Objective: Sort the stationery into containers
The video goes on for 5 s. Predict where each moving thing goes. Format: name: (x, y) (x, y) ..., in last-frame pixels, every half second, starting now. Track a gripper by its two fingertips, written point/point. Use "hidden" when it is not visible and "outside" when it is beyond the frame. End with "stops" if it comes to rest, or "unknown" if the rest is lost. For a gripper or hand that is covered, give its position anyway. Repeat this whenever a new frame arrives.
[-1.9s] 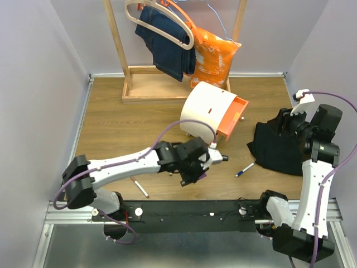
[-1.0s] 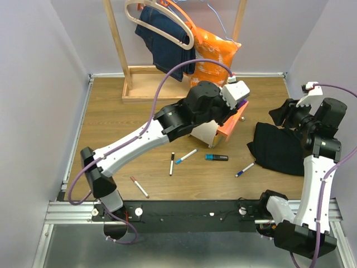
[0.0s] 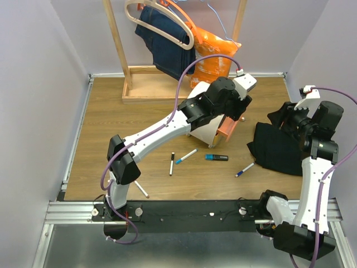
white marker with black cap: (172, 164) (172, 164) (172, 164) (172, 164) (172, 164) (172, 165) (169, 151) (181, 133) (214, 113) (225, 116) (237, 153)
robot's left gripper: (234, 100)/(244, 109) (183, 103)/(196, 112) (167, 146)/(173, 148) (168, 149)/(176, 151) (168, 152)/(174, 153) (168, 155)/(172, 155) (168, 154)/(168, 154) (191, 109)/(191, 109) (230, 95)/(230, 95) (236, 96)/(236, 96) (234, 91)/(245, 100)
robot's right gripper: (269, 114)/(277, 114) (268, 116)/(276, 116) (267, 118)/(275, 117) (266, 120)/(274, 120) (265, 123)/(273, 123) (264, 125)/(272, 125) (264, 126)/(272, 125) (265, 122)/(273, 122) (266, 120)/(275, 120) (267, 121)/(275, 121) (266, 123)/(274, 123)

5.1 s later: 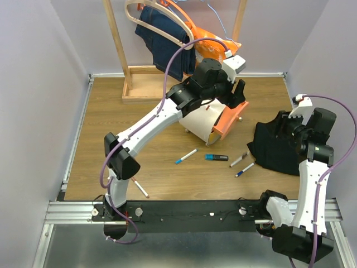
white marker with black cap: (239, 160) (244, 161) (244, 161) (244, 161) (244, 161) (243, 160) hidden (243, 112) (236, 108) (225, 113) (224, 114)
robot's left gripper: (233, 89)/(244, 99) (193, 98)/(207, 111) (154, 113)/(169, 119) (149, 111)/(165, 116) (145, 110)/(160, 113) (144, 110)/(160, 113) (143, 110)/(159, 113) (142, 112)/(157, 114) (136, 115)/(151, 115) (136, 115)/(151, 115) (138, 117)/(154, 118)
robot's right gripper: (265, 124)/(274, 124) (261, 145)/(267, 139) (259, 170)/(260, 161) (246, 165)/(245, 157) (246, 162)/(244, 156) (244, 160)/(244, 160) (249, 128)/(249, 128) (247, 111)/(247, 110) (240, 105)/(240, 105) (239, 107)/(237, 99) (246, 131)/(247, 117)

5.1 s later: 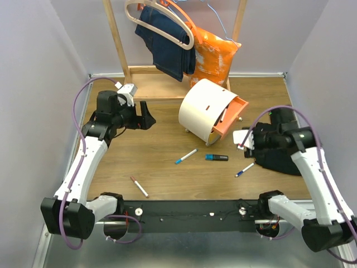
white marker with dark blue cap: (245, 170) (245, 170) hidden hidden hidden hidden (229, 103) hidden (225, 116) stops
robot's left gripper: (139, 118)/(155, 120) (139, 122)/(154, 126) (139, 120)/(154, 125) (139, 120)/(155, 124) (140, 116)/(156, 119) (140, 113)/(156, 117) (138, 118)/(154, 121) (138, 118)/(154, 121) (164, 138)/(176, 146) (174, 152)/(182, 159) (177, 153)/(182, 158)
robot's right gripper: (244, 150)/(243, 136) (242, 178)/(238, 169) (239, 178)/(235, 170) (239, 177)/(237, 174) (240, 143)/(240, 143) (233, 101)/(233, 101) (230, 103)/(230, 103) (229, 117)/(226, 106) (235, 105)/(241, 90) (255, 103)/(269, 95) (257, 100)/(272, 93)

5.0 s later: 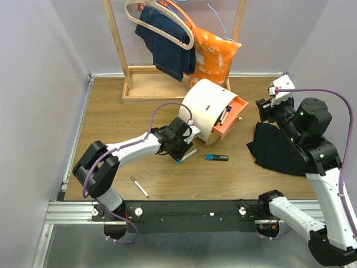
white marker with light blue cap: (186, 156) (186, 156) (187, 157) (189, 157) (214, 128) (226, 111) (233, 105) (230, 111) (227, 117) stops
robot's left gripper: (177, 153)/(182, 158) (179, 158)/(182, 162) (182, 162)/(184, 163) (180, 165)/(180, 165) (205, 134)/(205, 134) (218, 117)/(218, 117) (227, 112)/(227, 112) (226, 99)/(235, 105) (169, 120)/(175, 134) (139, 176)/(131, 185) (141, 180)/(135, 186)
robot's right gripper: (257, 100)/(272, 93) (257, 100)/(272, 93) (258, 102)/(272, 95) (260, 103)/(274, 96) (261, 99)/(276, 92) (267, 97)/(283, 91) (266, 101)/(281, 96) (266, 102)/(281, 97) (258, 108)/(274, 101) (248, 116)/(263, 106) (248, 117)/(262, 108)

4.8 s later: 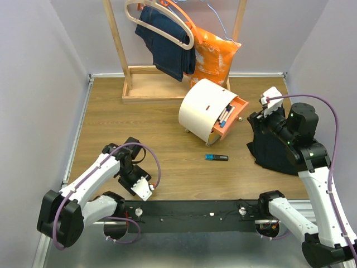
white marker with brown cap: hidden hidden hidden hidden (224, 99) (232, 99) (229, 112) (229, 116) stops
robot's left gripper: (141, 179)/(133, 187) (140, 185)/(135, 189) (140, 185)/(140, 185) (187, 135)/(187, 135) (234, 99)/(234, 100) (234, 101)/(234, 101) (226, 99)/(234, 104) (181, 63)/(195, 71) (157, 77)/(172, 86) (146, 78)/(161, 86) (146, 79)/(161, 86)
robot's right gripper: (248, 117)/(262, 108) (247, 117)/(262, 108) (247, 117)/(261, 108) (250, 112)/(265, 104) (253, 111)/(268, 103) (255, 113)/(271, 105) (254, 115)/(270, 108) (237, 158)/(241, 144) (230, 168)/(230, 156) (228, 166)/(227, 155) (226, 163)/(225, 154)

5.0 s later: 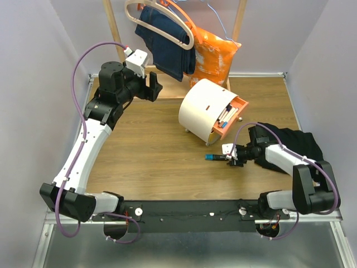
black highlighter with blue cap: (216, 157) (218, 162) (220, 171) (219, 175) (218, 176) (218, 175) (219, 155) (221, 119) hidden hidden hidden
robot's left gripper: (146, 79)/(161, 86) (146, 81)/(162, 88) (147, 84)/(162, 91) (145, 85)/(161, 91) (143, 86)/(158, 92) (143, 89)/(158, 94) (140, 86)/(156, 92) (142, 85)/(158, 91) (139, 88)/(154, 94) (137, 88)/(152, 93) (136, 88)/(150, 93)
robot's right gripper: (226, 163)/(225, 154) (222, 161)/(221, 158) (229, 174)/(227, 168) (225, 183)/(222, 173) (220, 181)/(219, 172) (218, 178)/(218, 175) (217, 154)/(216, 151) (222, 121)/(222, 118) (228, 112)/(227, 108) (237, 111)/(236, 108) (239, 114)/(235, 104)

